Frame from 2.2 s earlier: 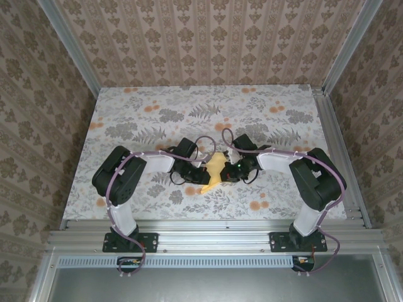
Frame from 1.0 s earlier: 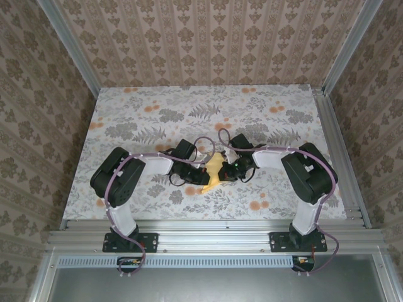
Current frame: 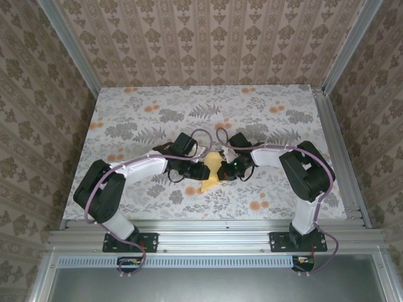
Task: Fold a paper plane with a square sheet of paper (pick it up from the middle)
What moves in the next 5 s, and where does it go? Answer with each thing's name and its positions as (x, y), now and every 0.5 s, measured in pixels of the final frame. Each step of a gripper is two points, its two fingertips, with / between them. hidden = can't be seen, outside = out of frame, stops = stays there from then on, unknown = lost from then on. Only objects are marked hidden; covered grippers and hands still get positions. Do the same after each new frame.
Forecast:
yellow paper sheet: (213, 171) (213, 171) (213, 172) (213, 172) (212, 173) (210, 173) (208, 173) (207, 173) stops
robot's left gripper: (204, 176)/(208, 177) (209, 186)/(212, 187) (209, 188)/(212, 188) (208, 188)/(210, 189) (205, 190)/(207, 190) (202, 190)/(205, 190) (200, 190)/(203, 190) stops
robot's right gripper: (218, 180)/(218, 181) (218, 180)/(218, 180) (216, 180)/(219, 180) (220, 176)/(223, 176) (219, 171)/(223, 171) (216, 175)/(220, 175) (215, 177)/(219, 177) (213, 177)/(217, 176) (208, 179)/(212, 177) (210, 180)/(214, 178) (207, 182)/(210, 181)

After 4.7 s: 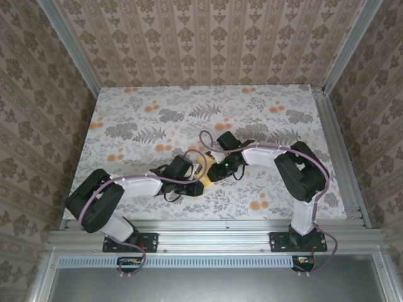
robot's left gripper: (198, 190)/(201, 190) (198, 190)/(201, 191) (191, 185)/(198, 186) (188, 177)/(196, 177) (191, 181)/(199, 181) stops

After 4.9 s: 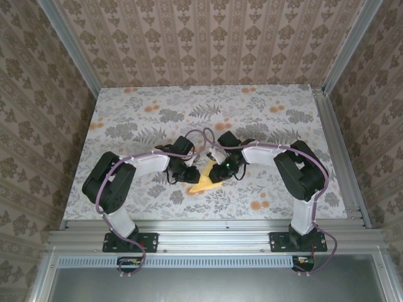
robot's left gripper: (192, 182)/(197, 183) (192, 182)/(197, 183) (192, 182)/(197, 183) (192, 182)/(197, 183) (192, 182)/(197, 183) (195, 180)/(202, 182) (196, 185)/(201, 186) (196, 187)/(200, 188) (195, 190)/(199, 191) (194, 194)/(198, 194) (192, 196)/(196, 197)

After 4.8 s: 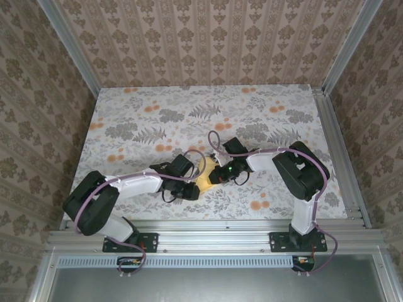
robot's left gripper: (192, 196)/(196, 197) (191, 196)/(196, 197) (191, 196)/(195, 197) (185, 198)/(190, 199) (193, 190)/(197, 191) (193, 195)/(197, 196) (189, 200)/(193, 201) (190, 195)/(194, 196) (198, 188)/(202, 189) stops

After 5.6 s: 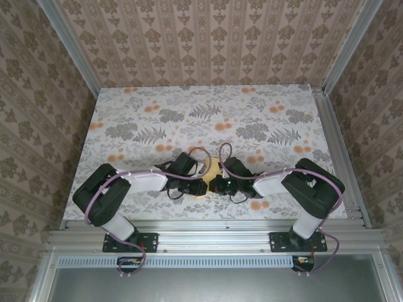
yellow paper sheet: (211, 177) (213, 176) (215, 176) (217, 179) (219, 181) stops
robot's left gripper: (201, 191)/(205, 192) (203, 191)/(206, 192) (204, 191)/(207, 192) (209, 194)/(213, 194) (208, 197)/(213, 197) (202, 194)/(207, 195) (201, 196)/(206, 197) (201, 196)/(205, 197) (199, 194)/(204, 195) (201, 192)/(207, 193) (207, 192)/(210, 193)
robot's right gripper: (209, 188)/(209, 188) (216, 183)/(217, 183) (225, 177)/(225, 177) (230, 172)/(235, 175) (227, 185)/(234, 188) (224, 186)/(231, 189) (223, 187)/(230, 190) (220, 185)/(226, 188) (224, 187)/(231, 190) stops

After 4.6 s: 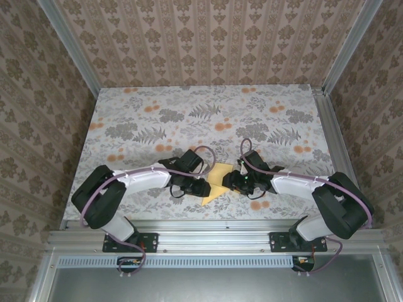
robot's left gripper: (202, 193)/(208, 194) (209, 192)/(210, 192) (208, 190)/(209, 190) (209, 190)/(210, 190) (207, 191)/(209, 191) (204, 192)/(209, 192) (207, 190)/(210, 190) (209, 193)/(211, 193) stops
robot's right gripper: (223, 185)/(231, 189) (222, 185)/(231, 189) (223, 185)/(231, 189) (220, 180)/(226, 186) (219, 182)/(224, 186) (223, 186)/(224, 187) (224, 187)/(225, 187) (224, 187)/(224, 187) (221, 187)/(224, 188) (218, 186)/(221, 188) (215, 184)/(218, 185)

